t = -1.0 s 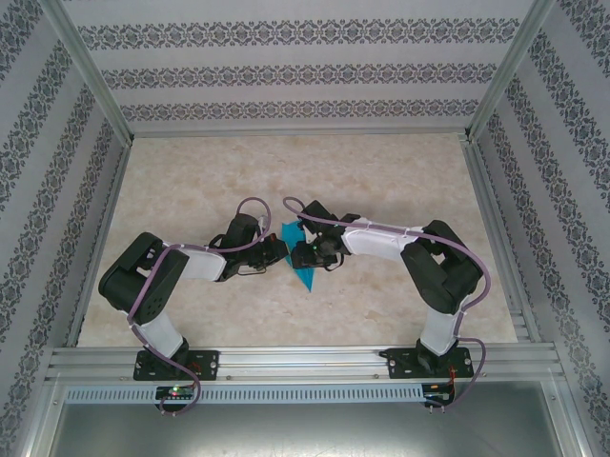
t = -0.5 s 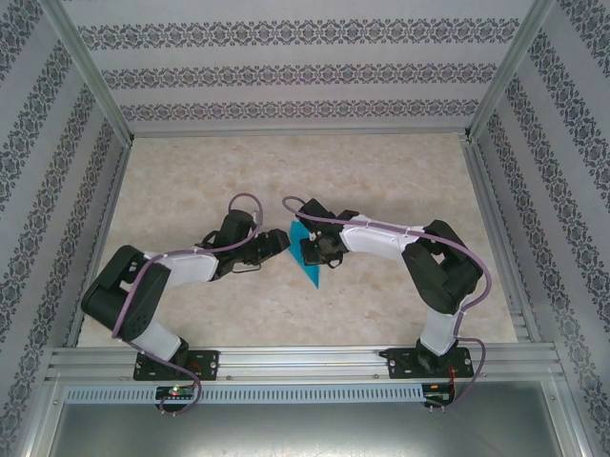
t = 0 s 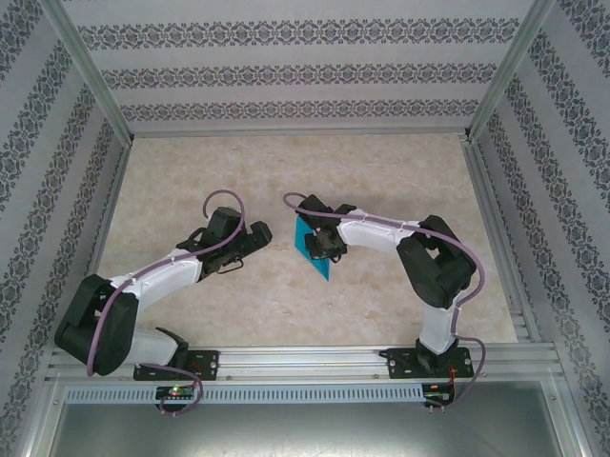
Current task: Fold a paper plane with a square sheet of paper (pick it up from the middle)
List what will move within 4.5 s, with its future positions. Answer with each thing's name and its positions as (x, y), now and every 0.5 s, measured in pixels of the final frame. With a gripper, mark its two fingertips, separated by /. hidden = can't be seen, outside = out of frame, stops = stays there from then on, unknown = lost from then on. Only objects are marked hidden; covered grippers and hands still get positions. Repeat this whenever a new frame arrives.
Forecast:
blue paper plane: (312, 246) (317, 234) (333, 183) (338, 187) stops
robot's left gripper: (239, 248)/(266, 234) (233, 252)/(261, 239) (229, 249)/(258, 236) (230, 248)/(259, 236) (228, 243)/(258, 231) (188, 208)/(219, 191) (148, 234)/(181, 219) (166, 229)/(199, 223) (180, 221)/(212, 219) (181, 214)/(213, 214)
robot's right gripper: (318, 253)/(323, 253) (322, 252)/(323, 252) (335, 187)/(337, 187) (342, 197)/(347, 197) (341, 199)/(348, 200) (348, 161)/(369, 164) (411, 191)/(446, 199) (404, 205)/(437, 208) (395, 207)/(427, 208) (394, 206)/(426, 207)

